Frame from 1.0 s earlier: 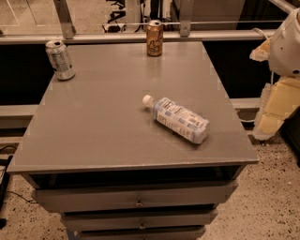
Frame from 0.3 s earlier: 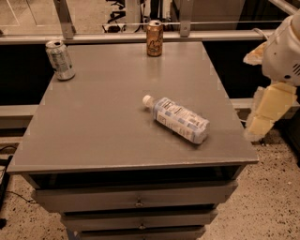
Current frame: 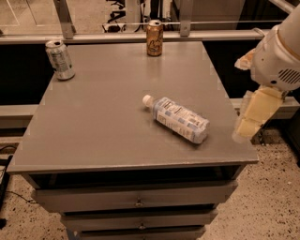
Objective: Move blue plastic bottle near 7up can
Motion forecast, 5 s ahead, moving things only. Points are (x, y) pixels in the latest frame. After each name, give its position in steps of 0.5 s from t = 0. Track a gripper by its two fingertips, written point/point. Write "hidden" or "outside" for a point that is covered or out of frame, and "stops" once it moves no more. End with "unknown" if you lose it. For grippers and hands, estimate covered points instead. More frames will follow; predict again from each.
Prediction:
blue-labeled plastic bottle: (178, 120) (178, 120) (178, 120) (178, 120) (178, 120) (184, 112) (189, 104) (191, 94) (184, 82) (164, 59) (141, 40)
robot gripper: (239, 139)/(236, 65) (209, 138)/(213, 72) (184, 141)/(195, 82) (173, 142)/(188, 92) (171, 138)/(187, 100) (177, 127)/(191, 96) (184, 116)/(196, 93) (186, 104)/(198, 86) (180, 90)/(192, 73) (159, 67)/(172, 50) (135, 45)/(150, 32)

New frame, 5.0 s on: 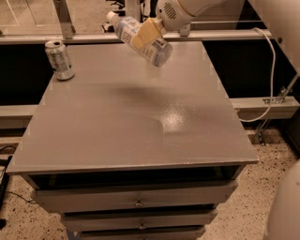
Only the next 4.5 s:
blue-labeled plastic bottle: (141, 40) (127, 41) (114, 41) (102, 44) (93, 50) (90, 55) (89, 60) (91, 64) (95, 71) (95, 71)
robot gripper: (135, 45)/(150, 32) (120, 45)/(136, 33) (104, 44)/(121, 34) (91, 46)/(109, 37) (82, 50)/(100, 43) (79, 55)/(98, 48) (78, 60)/(97, 52) (76, 63)/(101, 56) (68, 65)/(113, 59) (74, 64)/(123, 60)

